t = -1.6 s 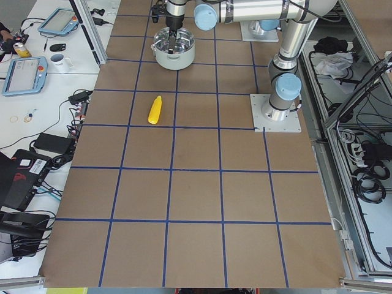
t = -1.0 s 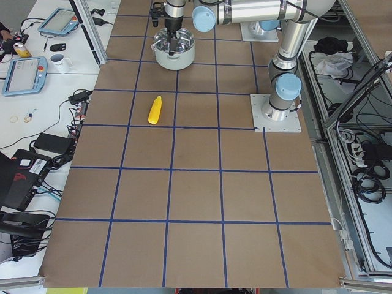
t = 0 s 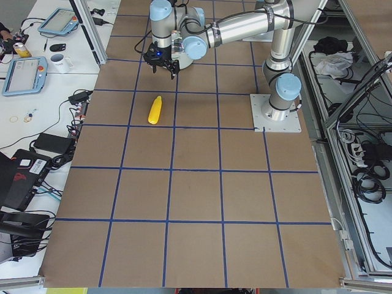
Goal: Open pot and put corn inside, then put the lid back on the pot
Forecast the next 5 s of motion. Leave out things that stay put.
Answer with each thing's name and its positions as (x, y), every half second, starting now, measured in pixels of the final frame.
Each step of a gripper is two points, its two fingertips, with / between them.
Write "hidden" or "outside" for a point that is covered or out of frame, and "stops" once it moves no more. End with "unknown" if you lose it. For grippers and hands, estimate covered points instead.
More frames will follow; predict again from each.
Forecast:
yellow corn cob: (155, 110) (155, 110) (155, 110) (155, 110) (155, 110) (155, 110) (155, 110) (154, 108) (153, 105) (152, 98) (154, 72)
glass pot lid: (174, 40) (174, 39) (173, 37) (173, 35) (173, 33) (173, 19) (173, 5) hidden hidden hidden hidden
robot's left gripper: (172, 79)/(156, 73) (165, 88)/(149, 84) (165, 97)/(150, 94) (167, 104)/(152, 102) (166, 106)/(151, 104) (167, 110)/(152, 109) (165, 112)/(150, 110) (164, 114)/(149, 112) (160, 113)/(153, 112) (156, 102)/(148, 101) (155, 75)/(149, 73)
robot's right gripper: (170, 27)/(172, 21) (170, 36)/(173, 29) (172, 38)/(175, 31) (172, 37)/(174, 32) (171, 31)/(173, 26) (169, 7)/(170, 3) outside outside stops

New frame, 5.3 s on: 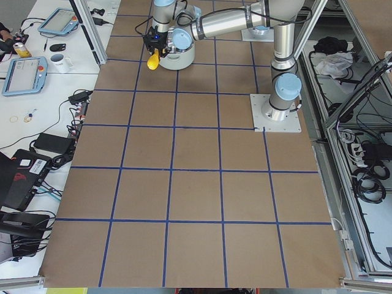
yellow corn cob: (154, 58) (162, 47) (170, 36) (171, 41) (172, 46) stops
robot's left gripper: (158, 62)/(153, 59) (165, 45)/(159, 42) (173, 39)/(168, 37) (173, 39)/(168, 36) (178, 39)/(165, 32) (175, 34)/(165, 23) (159, 39)/(156, 25) (158, 53)/(158, 40) (170, 57)/(170, 44) (175, 57)/(175, 44) (175, 56)/(175, 44)
robot's right gripper: outside outside outside outside outside outside outside (171, 15)/(173, 11) (168, 26)/(170, 23) (169, 31)/(171, 28) (170, 34)/(173, 30)

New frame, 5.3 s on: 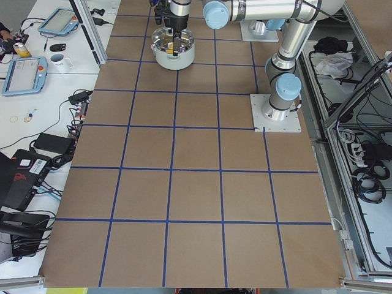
robot's right gripper: (171, 34)/(173, 30) (171, 34)/(173, 31) (172, 35)/(174, 32) (172, 36)/(174, 32) (172, 36)/(175, 32) (168, 30)/(172, 23) outside outside outside stops

